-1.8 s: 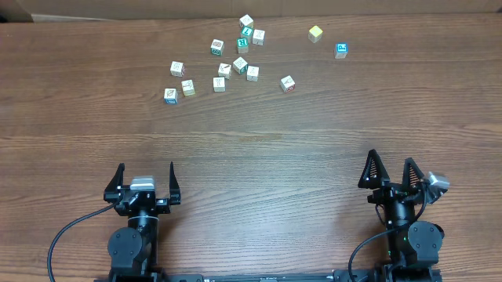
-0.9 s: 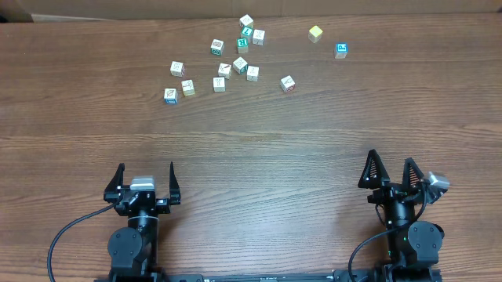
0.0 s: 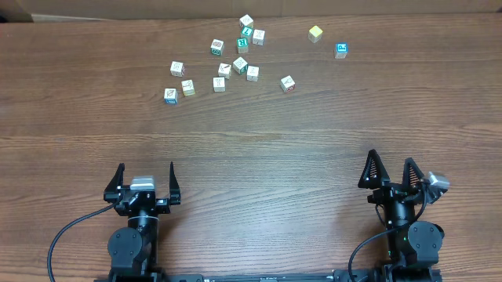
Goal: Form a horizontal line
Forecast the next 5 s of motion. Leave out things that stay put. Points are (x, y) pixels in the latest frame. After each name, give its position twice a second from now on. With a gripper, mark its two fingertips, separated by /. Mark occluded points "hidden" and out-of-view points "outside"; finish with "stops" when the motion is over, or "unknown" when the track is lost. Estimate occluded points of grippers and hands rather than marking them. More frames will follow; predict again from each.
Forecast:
robot's left gripper: (123, 166)/(168, 165) (123, 166)/(168, 165) (123, 166)/(168, 165) (123, 166)/(168, 165) (123, 166)/(168, 165) (123, 166)/(168, 165) (123, 166)/(168, 165) (120, 163)/(166, 163) (111, 156)/(162, 157) (108, 133)/(162, 140) (146, 78)/(193, 99)

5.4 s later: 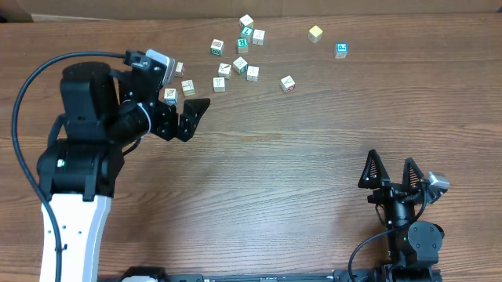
robot's left gripper: (164, 82)/(205, 100) (156, 86)/(195, 87) (158, 87)/(183, 85) (167, 87)/(167, 87) (162, 79)/(181, 74) (175, 89)/(192, 84) (177, 85)/(194, 80) (179, 88)/(195, 84) (179, 91)/(195, 87) (180, 90)/(195, 87) (180, 87)/(194, 83)

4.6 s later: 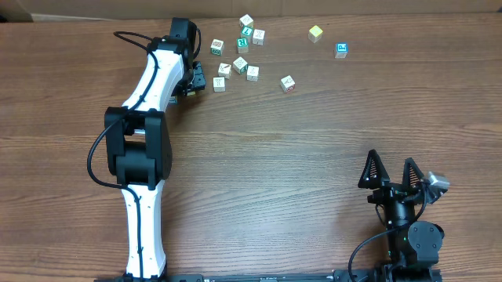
wooden block with yellow side: (189, 89) (189, 89) (187, 81) (208, 71) (259, 90) (272, 125) (286, 131) (291, 136) (285, 132) (284, 129) (286, 127)
robot's left gripper: (180, 91)/(195, 87) (181, 86)/(193, 83) (182, 77)/(189, 75) (206, 67)/(213, 65) (263, 86)/(269, 85) (271, 124)/(278, 125) (286, 126)/(292, 126) (287, 133)/(293, 133) (280, 129)/(286, 128) (278, 126)/(283, 125) (283, 124)/(289, 123)

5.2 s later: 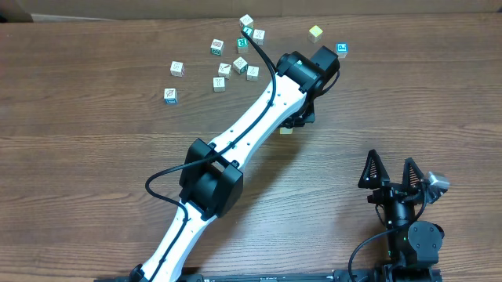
wooden block with yellow side: (286, 126) (273, 121) (269, 121) (265, 118) (264, 118) (263, 123) (267, 131) (270, 133) (271, 133) (271, 137) (274, 142)
robot's left gripper: (281, 122)/(287, 122) (269, 120)/(275, 120) (267, 119)/(273, 118) (260, 114)/(265, 113) (259, 115)/(265, 114) (259, 124)/(265, 123) (261, 127)/(267, 127) (265, 128)/(271, 128) (266, 131)/(271, 130) (264, 133)/(275, 132) (264, 136)/(277, 134)

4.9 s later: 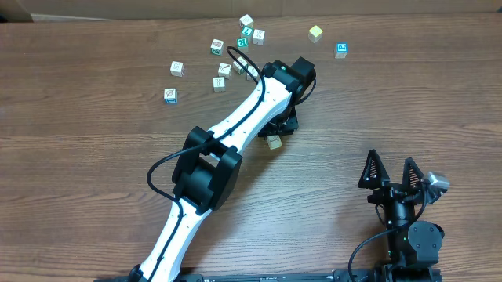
wooden block with yellow side: (274, 142) (273, 142) (272, 142) (275, 143) (277, 143) (278, 140) (278, 131) (279, 129) (280, 127) stops
robot's left gripper: (264, 135)/(277, 134) (264, 138)/(276, 137) (264, 138)/(276, 137) (267, 140)/(279, 139) (273, 143)/(282, 142) (273, 139)/(281, 138) (272, 128)/(280, 127) (273, 127)/(282, 126) (275, 124)/(284, 123) (275, 123)/(285, 122) (270, 124)/(291, 122)

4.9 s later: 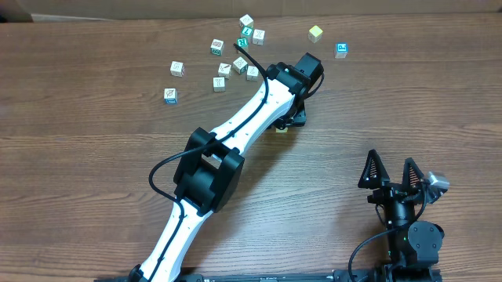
wooden block with blue side: (171, 96) (171, 96) hidden (171, 96) (171, 96) (172, 97) (177, 100) (221, 113) (235, 120) stops
robot's left gripper: (270, 123)/(290, 122) (268, 93)/(292, 92) (204, 62)/(231, 56) (144, 77)/(169, 71) (154, 100)/(173, 98) (163, 97)/(175, 95) (172, 98)/(176, 97) (216, 109)/(220, 108) (234, 120)/(239, 120) (231, 121)/(238, 121) (229, 125)/(241, 124)

